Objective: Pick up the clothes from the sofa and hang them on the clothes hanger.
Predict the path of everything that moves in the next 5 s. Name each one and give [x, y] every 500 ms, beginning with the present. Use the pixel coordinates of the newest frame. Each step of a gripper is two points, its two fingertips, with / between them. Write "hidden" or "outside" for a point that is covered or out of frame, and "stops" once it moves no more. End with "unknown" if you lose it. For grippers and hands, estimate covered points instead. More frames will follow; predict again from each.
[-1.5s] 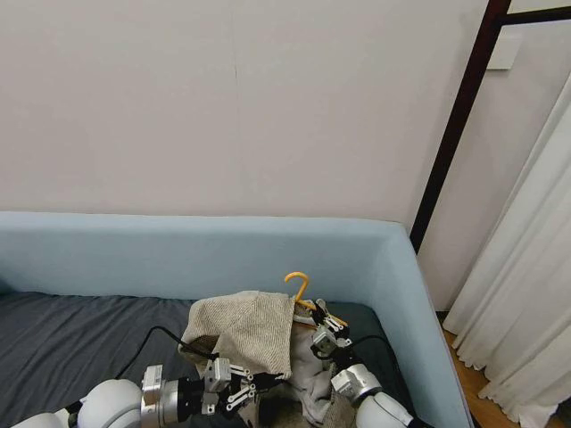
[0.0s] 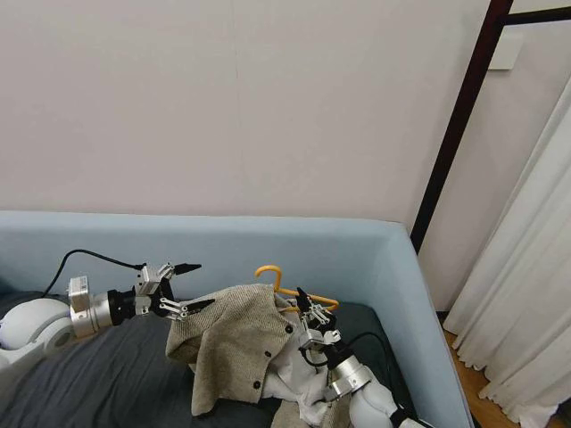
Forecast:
beige knit jacket: [259, 353] [260, 353] [261, 353] [261, 353] [261, 354] [260, 357] [257, 358] [252, 358] [252, 361] [247, 363] [241, 363]
orange plastic hanger: [276, 298] [278, 298] [280, 299] [281, 300] [281, 304] [277, 307] [262, 302] [248, 300] [247, 306] [241, 311] [231, 312]
robot's left gripper: [201, 267]/[213, 298] [219, 277]/[229, 307] [246, 272]/[255, 301] [262, 283]/[266, 301] [263, 301]/[263, 304] [257, 304]/[258, 306] [241, 297]/[242, 299] [227, 299]/[227, 301] [224, 308]/[225, 310] [219, 310]/[220, 312] [206, 310]/[207, 313]
robot's right gripper: [300, 291]/[299, 293] [300, 292]/[299, 293] [306, 291]/[305, 292] [307, 292]/[306, 293] [304, 295]/[303, 296] [301, 297]/[300, 299] [314, 294]/[303, 304] [344, 304]/[315, 324] [348, 331]/[320, 340] [333, 317]/[309, 323] [322, 316]/[302, 326]

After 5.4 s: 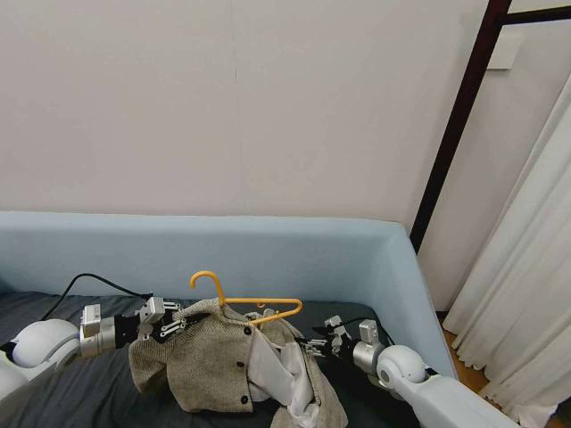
beige knit jacket: [239, 363] [239, 363] [239, 363] [238, 352] [238, 349] [236, 349] [241, 347] [248, 345] [252, 345] stops
orange plastic hanger: [229, 312] [229, 312] [229, 313] [220, 312] [215, 315] [211, 316] [218, 312] [233, 295] [241, 291] [247, 290] [253, 289]
robot's left gripper: [206, 310]/[206, 313] [206, 310]/[207, 313] [205, 311]/[206, 313] [198, 309]/[198, 312] [192, 311]/[193, 315] [188, 310]/[188, 313] [195, 307]/[196, 309] [213, 296]/[214, 299] [223, 280]/[224, 282] [233, 282]/[234, 285] [234, 285]/[235, 288]
robot's right gripper: [315, 328]/[299, 337] [306, 337]/[299, 340] [301, 340]/[301, 340] [320, 306]/[320, 306] [334, 290]/[334, 290] [329, 285]/[329, 285] [320, 284]/[319, 284] [313, 298]/[313, 298] [327, 298]/[315, 304] [326, 311]/[301, 325] [317, 315]/[301, 320]

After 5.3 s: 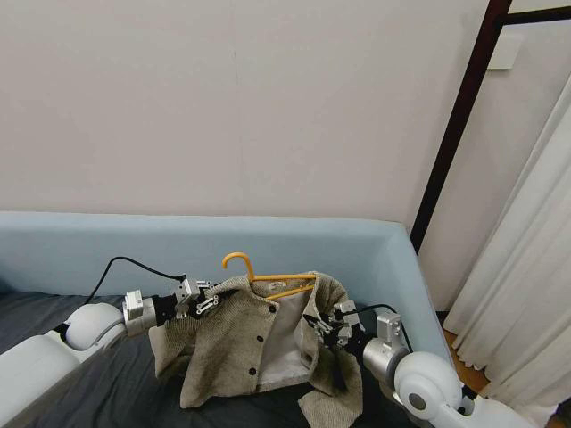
beige knit jacket: [257, 344] [258, 344] [267, 345] [283, 331] [286, 302] [286, 302] [285, 303] [286, 301] [293, 306] [299, 311] [304, 316]
orange plastic hanger: [256, 289] [257, 292] [278, 295] [298, 278] [296, 252] [292, 246] [287, 243] [283, 241] [289, 249] [295, 257] [299, 264]
robot's left gripper: [234, 286]/[235, 288] [235, 288]/[236, 291] [256, 298]/[257, 301] [281, 270]/[282, 273] [278, 241]/[279, 243] [274, 240]/[275, 243] [273, 236]/[274, 239] [259, 231]/[260, 234] [250, 237]/[251, 240] [279, 244]/[280, 247] [287, 256]/[287, 259]
robot's right gripper: [313, 314]/[306, 316] [317, 302]/[317, 302] [306, 289]/[305, 289] [292, 286]/[292, 286] [279, 315]/[278, 315] [297, 294]/[297, 294] [292, 301]/[280, 309] [322, 268]/[290, 289] [363, 235]/[332, 262] [382, 248]/[361, 281] [376, 268]/[363, 290]

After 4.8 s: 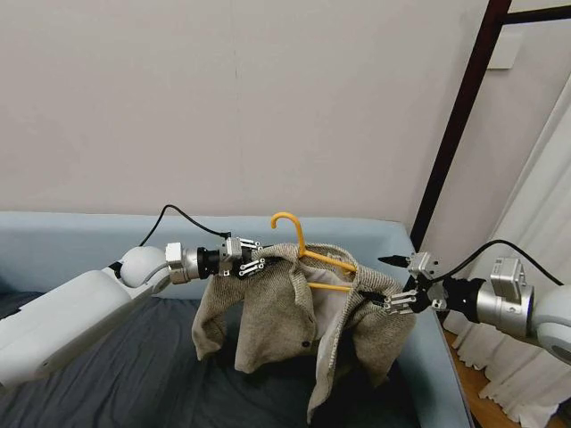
beige knit jacket: [303, 314] [306, 320] [309, 326] [314, 322] [320, 312] [327, 302] [329, 301] [330, 303] [332, 304] [330, 308] [335, 306]
orange plastic hanger: [298, 261] [301, 268] [303, 274] [307, 268] [310, 254] [314, 240] [313, 235] [312, 235] [314, 235] stops
robot's left gripper: [285, 251]/[286, 254] [290, 259]/[291, 263] [298, 265]/[298, 268] [280, 253]/[282, 267] [251, 227]/[260, 260] [227, 227]/[247, 259] [261, 257]/[286, 282] [275, 266]/[292, 281] [283, 274]/[286, 276] [295, 276]/[295, 276] [297, 290]/[300, 293]
robot's right gripper: [380, 261]/[363, 291] [371, 281]/[365, 294] [363, 295]/[361, 299] [365, 286]/[363, 290] [365, 275]/[363, 278] [365, 260]/[363, 263] [365, 256]/[363, 259] [360, 258]/[358, 261] [364, 256]/[361, 259] stops

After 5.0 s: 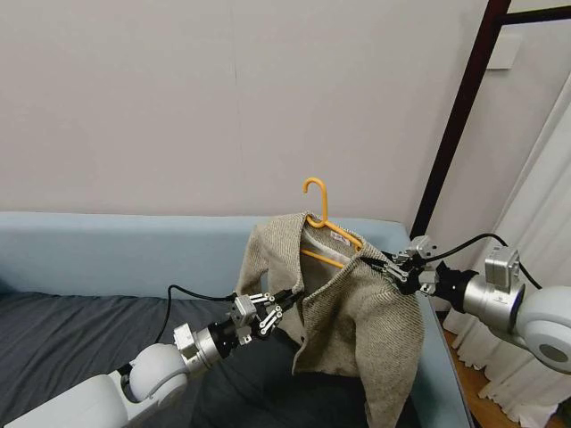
beige knit jacket: [335, 306] [341, 303] [346, 301] [351, 299] [377, 296] [411, 294] [483, 262] [518, 240] [511, 225] [504, 210] [497, 194]
orange plastic hanger: [319, 234] [326, 232] [333, 229] [340, 227] [373, 219] [405, 211] [495, 160] [558, 130] [548, 120] [538, 111] [528, 101]
robot's left gripper: [297, 290]/[300, 293] [261, 252]/[281, 270] [203, 277]/[238, 288] [154, 330]/[196, 330] [145, 346]/[189, 343] stops
robot's right gripper: [368, 254]/[365, 257] [372, 248]/[369, 250] [378, 245]/[375, 246] [378, 252]/[375, 253] [401, 252]/[397, 253] [447, 233]/[442, 234] [535, 184]/[529, 184] outside outside outside [554, 129]/[548, 131]

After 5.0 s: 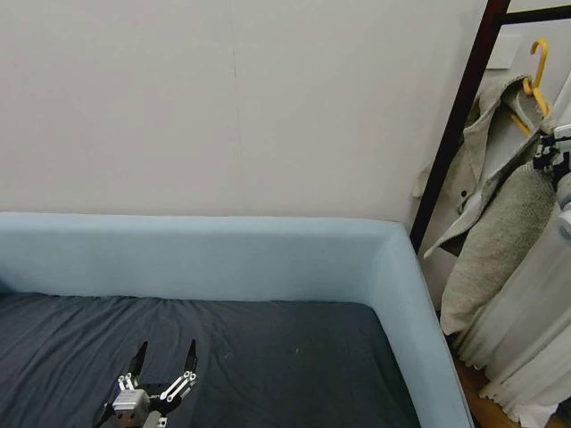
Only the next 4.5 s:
beige knit jacket: [497, 194] [496, 177] [494, 159] [490, 175] [479, 166] [474, 169] [472, 173] [470, 179] [464, 173] [458, 160]
orange plastic hanger: [528, 101] [533, 74] [537, 47] [526, 55] [524, 53] [523, 52] [519, 56] [517, 62] [510, 66] [504, 69]
robot's right gripper: [554, 129]/[548, 131] [559, 100]/[552, 102] [564, 74]/[557, 76] [546, 77]/[540, 78] [535, 70]/[529, 71] [524, 77]/[519, 77] [524, 82]/[518, 82] [529, 86]/[507, 87] [526, 52]/[473, 59] [463, 149]/[419, 155]

